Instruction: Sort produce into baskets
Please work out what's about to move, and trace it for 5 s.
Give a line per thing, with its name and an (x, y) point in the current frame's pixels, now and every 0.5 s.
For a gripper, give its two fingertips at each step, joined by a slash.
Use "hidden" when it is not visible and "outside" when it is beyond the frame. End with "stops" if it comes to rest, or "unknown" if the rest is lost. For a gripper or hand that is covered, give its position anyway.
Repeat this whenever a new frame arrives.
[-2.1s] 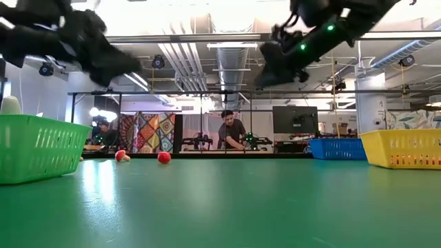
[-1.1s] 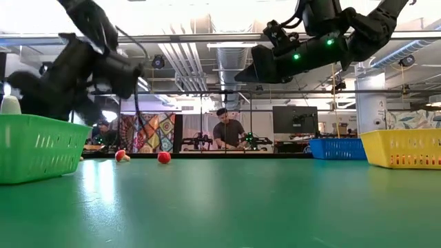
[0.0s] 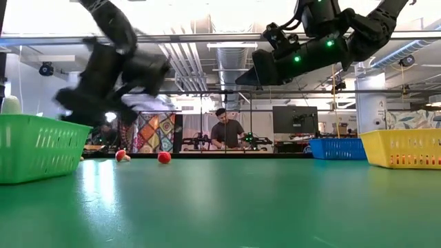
small green cabbage: hidden (193, 149) (234, 159) (234, 155) (233, 145) hidden hidden hidden hidden hidden hidden
robot's left gripper: (62, 162)/(60, 162) (209, 145)/(210, 144) (236, 165)/(238, 164) (206, 141)/(208, 139) (174, 121)/(178, 119) (161, 132)/(164, 130) (166, 130)/(167, 126) (159, 138)/(163, 134) (159, 151)/(163, 154) (169, 168)/(173, 170) (208, 151)/(209, 151)
robot's right gripper: (238, 81)/(244, 81) (252, 121)/(252, 118) (256, 151)/(253, 151) (235, 164)/(233, 161) (235, 163)/(234, 161) (289, 98)/(290, 97) (331, 129)/(333, 128) (318, 132)/(329, 129) (286, 108)/(298, 106) (279, 92)/(290, 91) (276, 95)/(284, 93)

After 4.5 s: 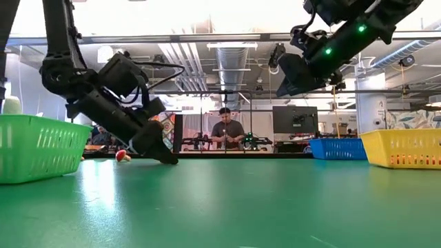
red-capped mushroom: hidden hidden hidden (234, 160) (233, 160) (249, 144) (274, 121) hidden hidden hidden hidden
robot's left gripper: (169, 168)/(173, 170) (208, 151)/(209, 151) (250, 163)/(252, 163) (215, 117)/(217, 109) (190, 102)/(189, 92) (166, 98)/(166, 89) (160, 107)/(159, 98) (160, 111)/(160, 103) (159, 106)/(157, 98) (124, 124)/(123, 120) (41, 137)/(42, 139)
robot's right gripper: (279, 92)/(290, 91) (276, 95)/(284, 93) (284, 142)/(281, 138) (246, 142)/(242, 140) (237, 167)/(235, 164) (234, 165)/(233, 164) (288, 108)/(289, 107) (326, 115)/(328, 114) (332, 145)/(335, 144) (309, 115)/(322, 114) (280, 79)/(289, 82)

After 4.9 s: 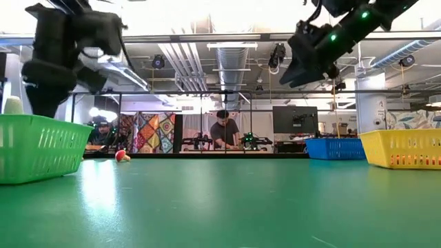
white garlic bulb: hidden hidden hidden hidden (201, 127) (208, 147) hidden hidden hidden hidden hidden
robot's left gripper: (47, 132)/(47, 133) (33, 151)/(33, 156) (15, 155)/(13, 161) (32, 158)/(31, 161) (171, 139)/(172, 138) (199, 161)/(199, 159) (187, 144)/(185, 139) (162, 110)/(158, 100) (110, 144)/(107, 138) (53, 138)/(50, 137) (35, 135)/(32, 134)
robot's right gripper: (282, 81)/(291, 84) (272, 89)/(281, 91) (272, 93)/(281, 95) (272, 93)/(281, 95) (259, 113)/(262, 114) (219, 145)/(221, 143) (201, 168)/(206, 164) (215, 164)/(216, 162) (272, 100)/(274, 98) (326, 124)/(329, 123) (330, 141)/(337, 137)

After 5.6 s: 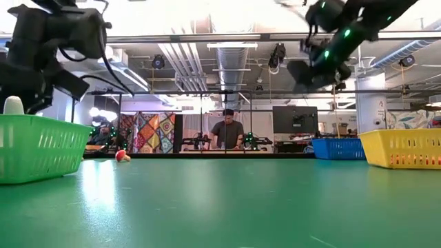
green plastic basket: (41, 148) (42, 138) (43, 129) (42, 133) (41, 140) (40, 148) stops
long pale vegetable: (13, 123) hidden hidden hidden hidden (23, 124) stops
robot's left gripper: (13, 141)/(8, 141) outside outside outside outside (15, 146)/(14, 146) (7, 151)/outside outside outside (36, 152)/(36, 152) (207, 128)/(207, 127)
robot's right gripper: (296, 91)/(308, 89) (285, 87)/(296, 85) (283, 106)/(294, 103) (283, 105)/(294, 102) (283, 106)/(294, 102) (284, 107)/(295, 103) (284, 107)/(295, 103) (284, 108)/(295, 105) (285, 116)/(295, 112) (284, 116)/(294, 112) (256, 123)/(258, 123)

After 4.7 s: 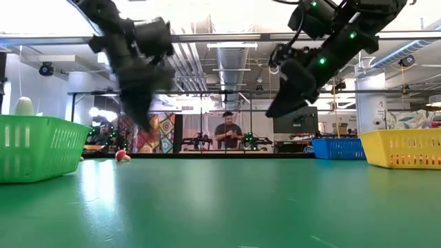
red-capped mushroom: (122, 156) (122, 156) (122, 156) (122, 156) (122, 156) (122, 156) (122, 156) (122, 156) (122, 156) (161, 153) (202, 153)
robot's left gripper: (143, 141)/(143, 140) (217, 151)/(218, 150) (213, 143)/(214, 138) (189, 82)/(188, 75) (150, 110)/(153, 107) (134, 130)/(140, 128) (126, 136)/(133, 135) (119, 149)/(130, 150) (119, 160)/(130, 163) (167, 148)/(168, 147) (206, 157)/(210, 154)
robot's right gripper: (269, 114)/(275, 115) (245, 143)/(248, 142) (228, 153)/(232, 151) (206, 171)/(212, 167) (213, 163)/(214, 162) (306, 106)/(309, 104) (333, 135)/(338, 133) (327, 136)/(340, 128) (311, 104)/(326, 97) (300, 107)/(311, 103) (260, 119)/(264, 121)

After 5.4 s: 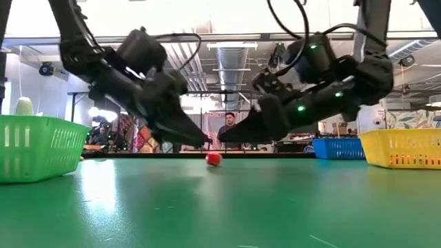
red-capped mushroom: (214, 159) hidden hidden hidden (335, 127) hidden hidden hidden hidden hidden hidden
red-capped mushroom: (76, 157) (76, 157) (76, 157) (76, 157) (76, 157) (76, 157) hidden hidden hidden (179, 139) (176, 158)
robot's left gripper: (203, 146)/(204, 140) (164, 108)/(163, 100) (158, 103)/(159, 96) (119, 125)/(127, 125) (94, 138)/(106, 142) (80, 153)/(93, 160) (65, 157)/(80, 162) (70, 160)/(78, 163) (161, 134)/(163, 134) (195, 145)/(198, 144) (194, 118)/(198, 112)
robot's right gripper: (223, 137)/(228, 138) (219, 163)/(224, 160) (217, 163)/(219, 162) (297, 112)/(299, 110) (331, 127)/(336, 125) (328, 131)/(341, 125) (316, 109)/(329, 105) (306, 106)/(316, 103) (272, 94)/(274, 94) (240, 122)/(238, 123) (203, 135)/(205, 138)

